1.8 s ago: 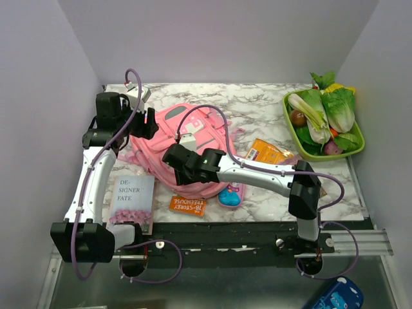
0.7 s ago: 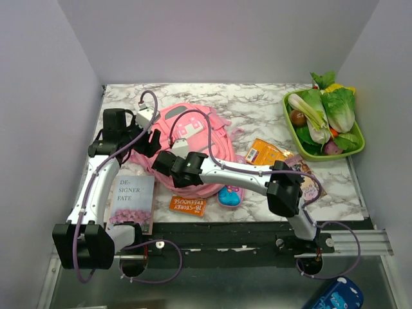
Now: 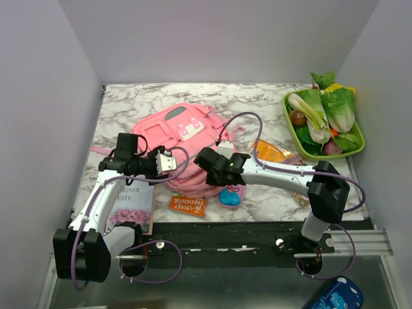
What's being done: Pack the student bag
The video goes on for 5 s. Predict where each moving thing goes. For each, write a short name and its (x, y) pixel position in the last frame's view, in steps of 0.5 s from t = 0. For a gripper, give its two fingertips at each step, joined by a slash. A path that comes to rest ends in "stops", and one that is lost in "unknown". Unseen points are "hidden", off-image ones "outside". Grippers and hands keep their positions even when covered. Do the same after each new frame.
pink backpack: (183, 149) (183, 149) (184, 149) (187, 148) (190, 147) (191, 146) (191, 146) (191, 147) (191, 148) (190, 149) (199, 151)
robot's left gripper: (168, 160)/(170, 177) (176, 162)/(173, 178) (177, 171)/(177, 171) (187, 159)/(187, 159) (189, 158)/(189, 158) (189, 158)/(189, 158) (190, 159)/(190, 159) (190, 160)/(190, 160) (190, 161)/(190, 161) (189, 164)/(189, 164) (189, 166)/(189, 166)
robot's right gripper: (210, 179)/(215, 180) (212, 178)/(216, 179) (214, 175)/(219, 176) (212, 161)/(222, 163) (200, 164)/(209, 163) (199, 162)/(209, 161) (199, 159)/(209, 157) (198, 160)/(205, 159) (205, 159)/(206, 159) (217, 152)/(217, 152) (232, 145)/(232, 145)

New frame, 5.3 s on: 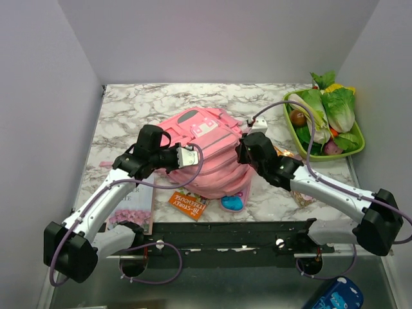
pink backpack: (203, 152) (209, 147) (209, 147) (207, 148) (205, 151) (203, 155) (198, 160) (191, 165) stops
robot's left gripper: (189, 159)/(189, 160) (197, 137)/(202, 157) (213, 149)/(215, 168) (220, 149)/(221, 161) (218, 158)/(218, 158) (207, 165)/(207, 165) (201, 169)/(201, 169) (190, 179)/(190, 179) (194, 177)/(190, 191) (210, 178)/(208, 190) (206, 175)/(206, 175)
robot's right gripper: (239, 147)/(239, 147) (235, 158)/(235, 158) (232, 160)/(232, 160) (230, 162)/(230, 162) (232, 161)/(232, 161) (234, 158)/(234, 158) (227, 155)/(229, 154) (236, 143)/(248, 142) (239, 156)/(247, 155) (238, 157)/(245, 156) (232, 155)/(240, 152)

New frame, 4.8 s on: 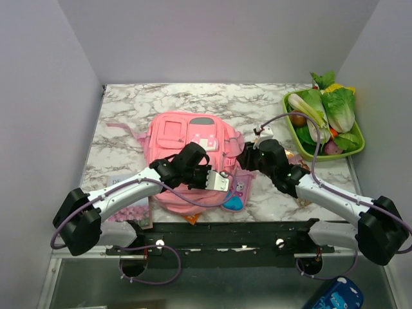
pink backpack: (192, 162) (190, 164) (188, 164) (186, 165) (185, 165) (185, 166) (187, 163) (189, 156) (188, 159) stops
robot's left gripper: (209, 180)/(208, 182) (204, 173)/(204, 173) (196, 164)/(196, 164) (195, 168)/(195, 168) (194, 168)/(194, 168) (194, 168)/(194, 168) (199, 162)/(199, 162) (203, 155)/(203, 155) (200, 160)/(200, 160) stops
robot's right gripper: (238, 156)/(244, 155) (226, 151)/(234, 145) (225, 158)/(231, 150) (224, 158)/(228, 152) (219, 158)/(221, 155) (220, 157)/(220, 157) (223, 155)/(223, 155) (226, 157)/(227, 155) (223, 156)/(228, 150) (220, 160)/(223, 154) (221, 157)/(221, 157)

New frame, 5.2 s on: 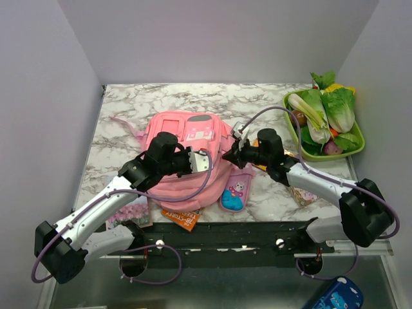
pink backpack: (188, 160) (190, 159) (191, 158) (193, 157) (198, 153) (202, 148) (201, 148) (199, 147) (195, 141) (191, 139) (186, 137)
robot's left gripper: (200, 161)/(200, 161) (204, 159)/(204, 159) (205, 159)/(205, 159) (208, 154)/(208, 154) (217, 137)/(217, 137) (227, 118)/(227, 118) (226, 118)/(226, 118) (224, 121)/(224, 121) (209, 108)/(209, 108) (202, 107)/(202, 107) (191, 99)/(191, 99)
robot's right gripper: (222, 156)/(222, 156) (226, 160)/(226, 160) (222, 167)/(222, 167) (215, 177)/(215, 177) (203, 176)/(203, 176) (204, 171)/(204, 171) (187, 173)/(187, 173) (171, 168)/(173, 166) (182, 174)/(192, 163) (197, 168)/(205, 163) (196, 162)/(207, 157)

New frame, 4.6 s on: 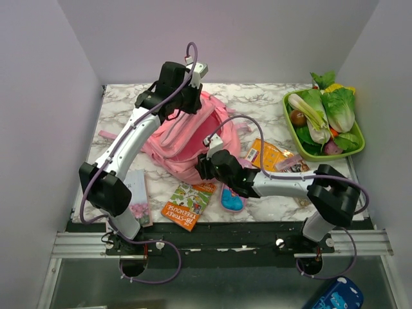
pink backpack: (190, 138) (184, 137) (177, 134) (172, 134) (169, 134) (168, 134) (167, 134) (166, 134) stops
robot's left gripper: (200, 105)/(200, 105) (191, 98)/(191, 98) (182, 94)/(182, 94) (178, 94)/(178, 94) (177, 98)/(177, 98) (176, 98)/(176, 98) (176, 99)/(176, 99) (175, 101)/(175, 101) stops
robot's right gripper: (196, 165)/(204, 161) (195, 160)/(208, 155) (202, 185)/(213, 180) (189, 179)/(201, 172) (191, 182)/(197, 177) (198, 186)/(198, 186) (203, 185)/(203, 185) (195, 160)/(198, 157) (188, 198)/(189, 183) (183, 200)/(178, 184) (183, 201)/(179, 188)

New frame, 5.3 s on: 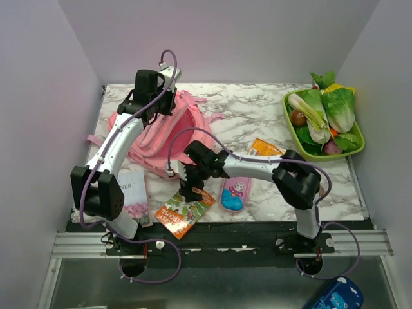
pink backpack: (164, 136) (164, 136) (164, 136) (164, 136) (164, 137) (164, 137) (165, 137) (165, 139) (172, 140) (188, 137) (192, 142)
pink and blue pencil case: (236, 185) (236, 185) (234, 185) (225, 189) (218, 193) (217, 193) (219, 183) (211, 165) (202, 153) hidden hidden
robot's left gripper: (173, 105)/(173, 105) (174, 106)/(174, 106) (174, 106)/(174, 106) (175, 106)/(175, 106) (177, 107)/(177, 107) (180, 108)/(180, 108) (180, 108)/(180, 108) (180, 108)/(180, 108) (188, 112)/(188, 112) (203, 103)/(203, 103) (206, 107)/(206, 107)
robot's right gripper: (186, 200)/(184, 182) (228, 157)/(245, 155) (238, 176)/(255, 182) (224, 175)/(234, 182) (218, 182)/(226, 187) (211, 182)/(220, 182) (216, 187)/(217, 187) (211, 140)/(212, 140) (194, 138)/(195, 139) (191, 115)/(200, 121) (213, 132)/(226, 136)

